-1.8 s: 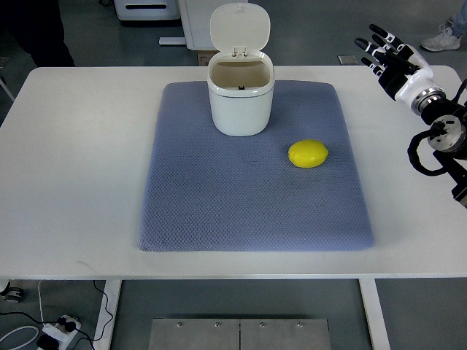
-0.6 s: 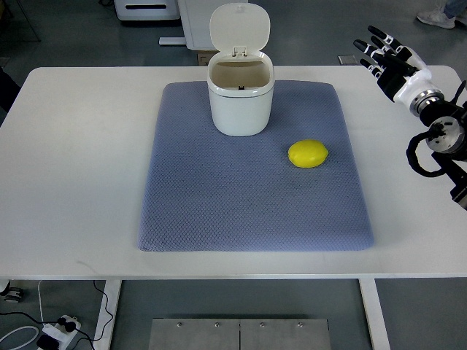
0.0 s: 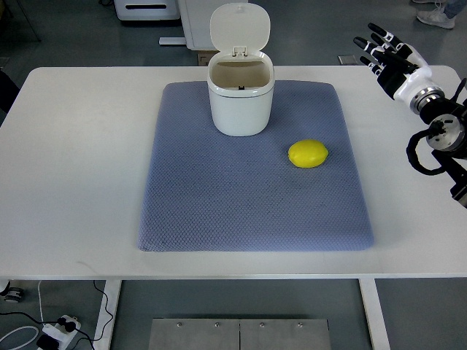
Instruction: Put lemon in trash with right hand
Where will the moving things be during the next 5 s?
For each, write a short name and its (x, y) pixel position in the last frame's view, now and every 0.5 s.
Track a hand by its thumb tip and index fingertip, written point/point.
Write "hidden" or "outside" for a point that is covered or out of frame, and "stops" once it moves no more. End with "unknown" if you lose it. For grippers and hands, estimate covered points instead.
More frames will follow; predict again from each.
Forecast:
black and white robot hand: (354, 39)/(369, 25) (360, 25)/(375, 10) (355, 20)/(369, 4) (340, 40)/(354, 10) (348, 101)/(353, 60) (337, 140)/(335, 98) (321, 156)/(315, 116) (307, 163)/(301, 125) (304, 168)/(297, 132) (304, 170)/(297, 136) (304, 172)/(296, 139)

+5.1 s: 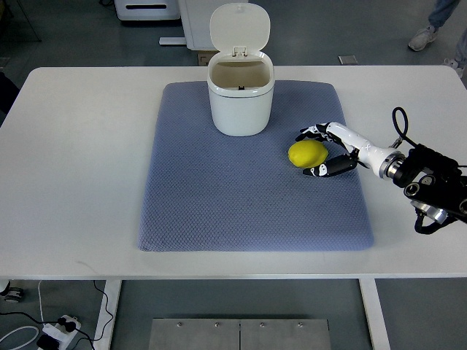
yellow lemon: (308, 154) (307, 150) (319, 138) (335, 112) (335, 82) (332, 52) (276, 44) (247, 50) (236, 50) hidden hidden
black and white robot hand: (304, 172)/(296, 139) (298, 164)/(292, 137) (306, 149)/(302, 125) (322, 122)/(318, 98) (321, 91)/(318, 67) (318, 61)/(315, 36) (261, 54)/(258, 28) (232, 61)/(229, 36) (223, 62)/(219, 37) (226, 77)/(220, 37) (227, 79)/(221, 37)

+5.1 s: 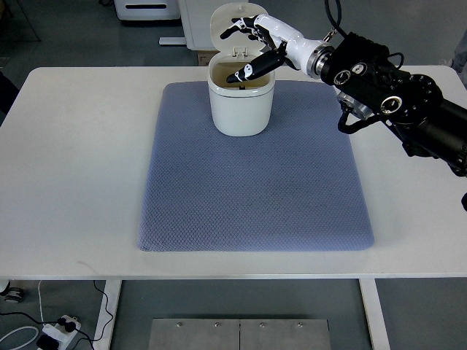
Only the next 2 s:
black and white robot hand: (227, 79)/(221, 37) (267, 95)/(258, 52) (336, 83)/(343, 48) (341, 88)/(354, 64) (339, 95)/(355, 79)

